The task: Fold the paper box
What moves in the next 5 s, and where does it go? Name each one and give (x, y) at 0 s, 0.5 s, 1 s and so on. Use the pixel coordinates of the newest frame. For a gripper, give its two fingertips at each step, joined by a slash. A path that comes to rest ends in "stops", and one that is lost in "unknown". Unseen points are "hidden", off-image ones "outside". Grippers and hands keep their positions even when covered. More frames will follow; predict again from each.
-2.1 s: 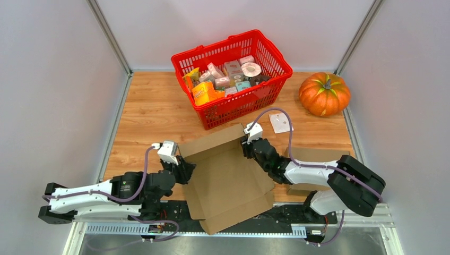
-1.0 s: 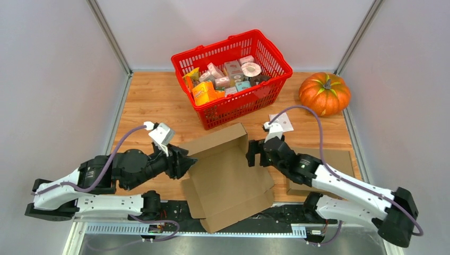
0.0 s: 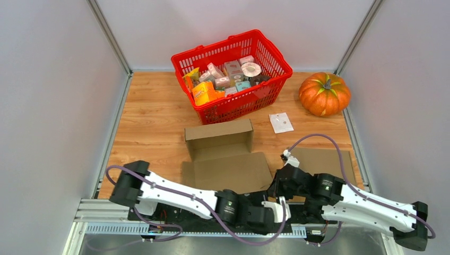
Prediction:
brown cardboard box with folding lid: (224, 158) (230, 155) (238, 152) (243, 150) (229, 148) (204, 140) (204, 138) (201, 137) (203, 151) (216, 148) (224, 147)
robot's left gripper: (253, 199)/(256, 217) (253, 192)/(253, 197) (253, 188)/(253, 188) (254, 169)/(254, 169) (197, 110)/(197, 110) (179, 100)/(179, 100) (177, 99)/(177, 99) (175, 98)/(175, 98) (174, 102)/(175, 102) (170, 116)/(177, 123) (172, 119)/(187, 126)
robot's right gripper: (266, 194)/(266, 194) (267, 192)/(267, 192) (268, 184)/(279, 186) (301, 165)/(313, 158) (266, 171)/(279, 153) (220, 184)/(235, 155) (211, 164)/(228, 142) (216, 155)/(227, 141) (225, 146)/(225, 146) (257, 124)/(257, 124) (251, 125)/(251, 125)

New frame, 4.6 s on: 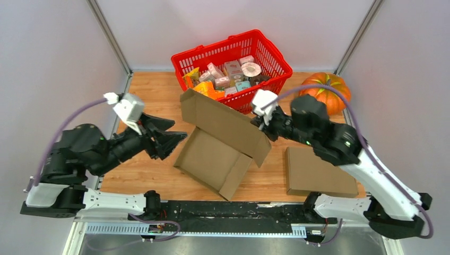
robot's left gripper: (177, 122)/(189, 132) (181, 121)/(195, 129) (179, 109)/(193, 114) (188, 110)/(188, 110) (179, 121)/(179, 121) (178, 126)/(178, 126) stops
robot's right gripper: (252, 120)/(252, 120) (249, 123)/(249, 123) (249, 121)/(249, 121) (244, 124)/(255, 110) (268, 143)/(291, 140) (244, 154)/(255, 149) (245, 153)/(258, 147) (249, 155)/(256, 152) (250, 153)/(250, 153) (250, 144)/(272, 138) (273, 121)/(289, 123)

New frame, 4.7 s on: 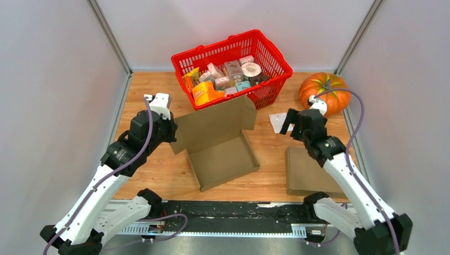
small white packet: (281, 123) (282, 124) (282, 124) (268, 141) (242, 160) (234, 161) (234, 161) (231, 162) (229, 163) (229, 166) (232, 160)
robot's left gripper: (177, 125)/(177, 125) (178, 126)/(178, 126) (178, 127)/(178, 127) (178, 127)/(178, 127) (181, 129)/(181, 129) (184, 132)/(184, 132) (172, 129)/(186, 132) (170, 130)/(184, 132) (174, 119)/(183, 122) (183, 129)/(183, 129) (188, 130)/(188, 130)
robot's right gripper: (282, 126)/(303, 131) (269, 123)/(284, 124) (278, 126)/(282, 126) (277, 140)/(277, 140) (222, 155)/(236, 148) (257, 131)/(275, 125) (250, 129)/(255, 126) (251, 124)/(253, 123) (250, 123)/(251, 123) (245, 130)/(247, 130) (251, 131)/(251, 131)

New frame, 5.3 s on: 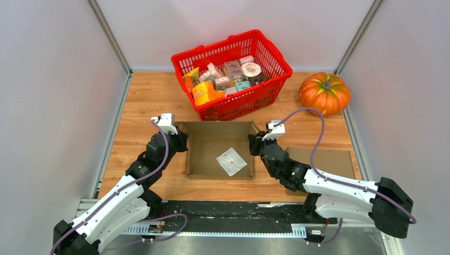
brown cardboard box with folding lid: (220, 150) (220, 149) (219, 157) (219, 158) (218, 159) (217, 167) (217, 173) (217, 174) (217, 174) (221, 170) (228, 162)
small white packet: (231, 161) (233, 161) (232, 170) (231, 171) (230, 171) (228, 173) (227, 175) hidden hidden hidden hidden
robot's left gripper: (188, 134)/(188, 134) (188, 134)/(188, 134) (191, 134)/(191, 134) (191, 134)/(191, 134) (190, 133)/(190, 133) (184, 146)/(195, 148) (176, 165)/(186, 166) (149, 161)/(163, 159) (175, 164)/(190, 161) (196, 166)/(204, 164) (199, 151)/(211, 149)
robot's right gripper: (249, 135)/(250, 135) (246, 139)/(252, 139) (266, 142)/(284, 143) (248, 130)/(260, 143) (241, 132)/(248, 149) (242, 138)/(248, 153) (241, 138)/(248, 151) (240, 135)/(249, 147) (240, 148)/(254, 154) (242, 159)/(253, 163) (250, 146)/(266, 149)

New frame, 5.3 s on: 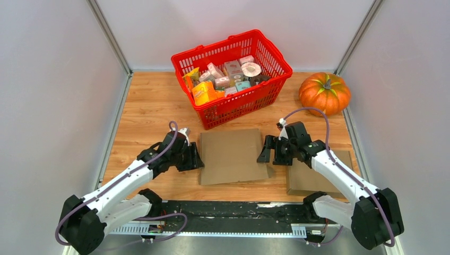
robot's left gripper: (195, 167)/(203, 165) (199, 166)/(204, 165) (193, 159)/(204, 155) (196, 153)/(205, 148) (194, 152)/(203, 147) (198, 154)/(205, 148) (205, 154)/(211, 148) (208, 151)/(212, 145) (204, 155)/(206, 146) (203, 170)/(204, 157) (204, 171)/(204, 157)
robot's right gripper: (258, 160)/(272, 162) (259, 161)/(264, 162) (261, 152)/(265, 154) (263, 147)/(264, 148) (265, 146)/(266, 147) (265, 145)/(267, 146) (266, 144)/(267, 146) (267, 143)/(270, 147) (262, 127)/(280, 126) (226, 184)/(231, 158) (226, 182)/(226, 158)

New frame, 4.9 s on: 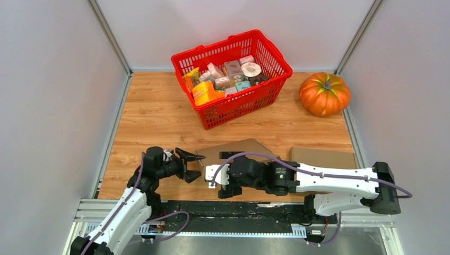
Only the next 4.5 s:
brown cardboard box with folding lid: (238, 161) (235, 158) (233, 153) (232, 148) (237, 151) (242, 155) stops
robot's left gripper: (204, 171)/(204, 157) (203, 169)/(203, 156) (202, 169)/(201, 156) (200, 162)/(195, 150) (192, 163)/(188, 148) (179, 148)/(185, 143) (194, 152)/(203, 153) (201, 147)/(205, 147) (206, 144)/(207, 144) (208, 143)/(208, 143)
robot's right gripper: (225, 182)/(226, 158) (225, 174)/(224, 156) (225, 171)/(224, 156) (227, 165)/(227, 150) (232, 165)/(232, 151) (232, 167)/(234, 151) (227, 162)/(229, 148) (227, 159)/(230, 145) stops

